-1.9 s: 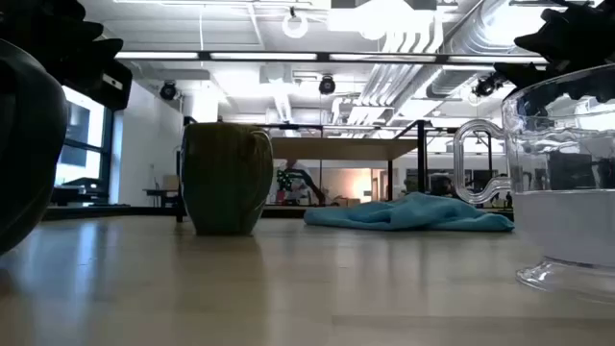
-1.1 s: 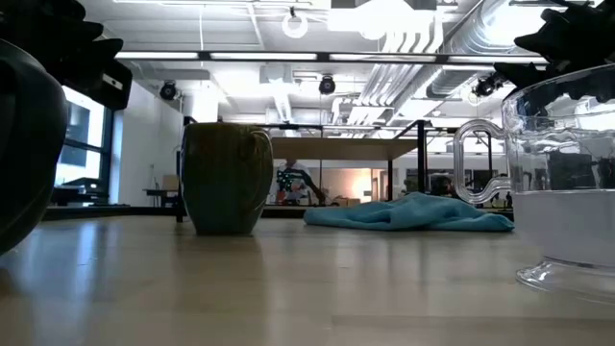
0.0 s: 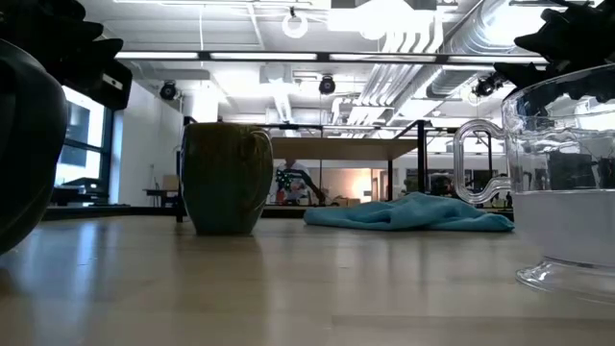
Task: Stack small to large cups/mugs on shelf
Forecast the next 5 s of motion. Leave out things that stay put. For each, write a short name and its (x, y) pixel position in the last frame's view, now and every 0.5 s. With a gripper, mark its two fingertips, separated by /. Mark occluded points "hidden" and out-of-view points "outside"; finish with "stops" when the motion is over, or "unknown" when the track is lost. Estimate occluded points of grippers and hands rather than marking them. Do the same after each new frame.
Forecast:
robot's left gripper: (118, 41)/(101, 30) (118, 41)/(101, 29) (118, 41)/(101, 30) outside outside outside outside (145, 7)/outside (138, 12)/outside (124, 15)/outside (123, 26)/(113, 7)
robot's right gripper: (513, 46)/(495, 68) (513, 46)/(495, 68) (511, 47)/(493, 68) outside/(488, 10) outside/(486, 13) outside/(490, 5) outside outside outside outside outside

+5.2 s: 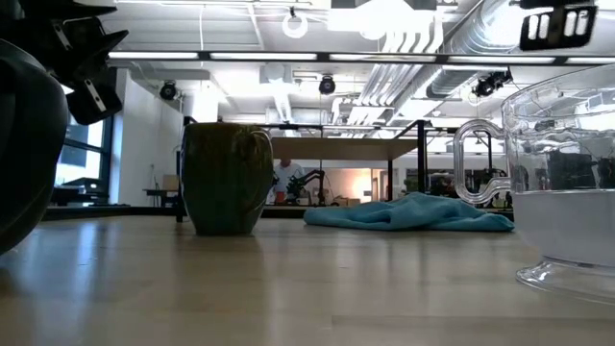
robot's left gripper: (123, 29)/(113, 10) (123, 36)/(115, 18) (123, 38)/(115, 20) (123, 39)/(115, 20) (123, 50)/(116, 32) (120, 48)/(112, 30) (119, 48)/(111, 30) (119, 48)/(111, 30) (110, 42)/(101, 23) stops
robot's right gripper: outside outside/(555, 13) outside/(600, 22) (593, 37)/(582, 64) (594, 72)/(582, 96) (567, 26)/(548, 51) outside outside/(596, 51) (545, 69)/(532, 85) (501, 65)/(492, 82) (466, 68)/(461, 85)

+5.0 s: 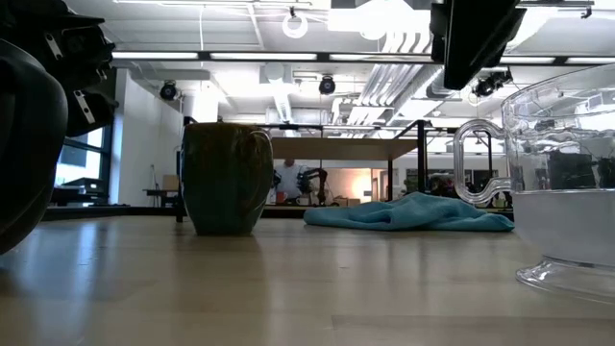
clear glass footed mug: (573, 183) (580, 176) (580, 173) (583, 177) (588, 181) stops
robot's right gripper: (466, 68)/(461, 85) (482, 103)/(477, 120) (470, 104)/(467, 121) (469, 68)/(465, 86) (492, 72)/(487, 90) (544, 72)/(540, 89) (559, 30)/(567, 45) outside outside outside outside

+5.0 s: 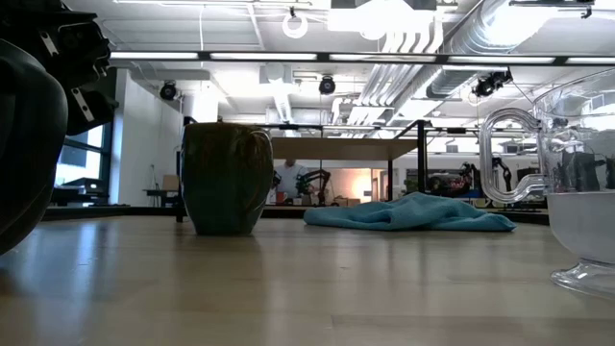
clear glass footed mug: (588, 181) (589, 181) (587, 181) (600, 180) (598, 180) (562, 184) (514, 190) (491, 191) (477, 166) (470, 117) (460, 88)
robot's left gripper: (102, 37)/(91, 17) (102, 36)/(91, 17) (102, 36)/(91, 17) (102, 37)/(91, 17) (102, 36)/(91, 17) (102, 37)/(91, 17) (102, 37)/(91, 17) (102, 37)/(91, 17) (114, 43)/(105, 25) (130, 52)/(123, 35) (139, 59)/(134, 42)
robot's right gripper: outside outside outside outside outside (603, 141)/(603, 141) (518, 153)/(518, 153) (481, 157)/(481, 157) (463, 137)/(463, 137) (464, 103)/(464, 103) (448, 80)/(448, 80)

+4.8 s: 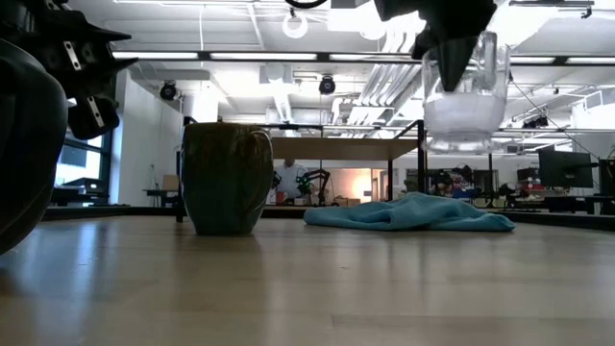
clear glass footed mug: (466, 94) (454, 82) (414, 77) (397, 61) (380, 65) (377, 86) (371, 99) (369, 104) (370, 109) (372, 112) (368, 115)
robot's left gripper: (136, 56)/(130, 39) (143, 61)/(138, 45) (147, 64)/(142, 48) (150, 67)/(146, 52) (150, 68)/(146, 52) (150, 71)/(146, 55) (151, 74)/(148, 59) stops
robot's right gripper: (451, 86)/(451, 86) (443, 78)/(443, 78) (411, 71)/(411, 71) (398, 53)/(398, 53) (375, 55)/(375, 55) (379, 85)/(379, 85) (371, 92)/(371, 92) (369, 96)/(369, 96) (371, 105)/(371, 105) stops

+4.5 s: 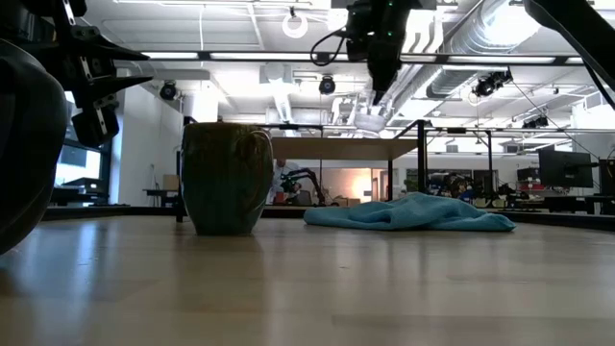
robot's right gripper: (374, 106)/(374, 106) (372, 105)/(372, 105) (370, 115)/(370, 115) (365, 115)/(365, 115) (370, 117)/(370, 117) (369, 116)/(369, 116) (368, 116)/(368, 116) (366, 115)/(367, 116) stops

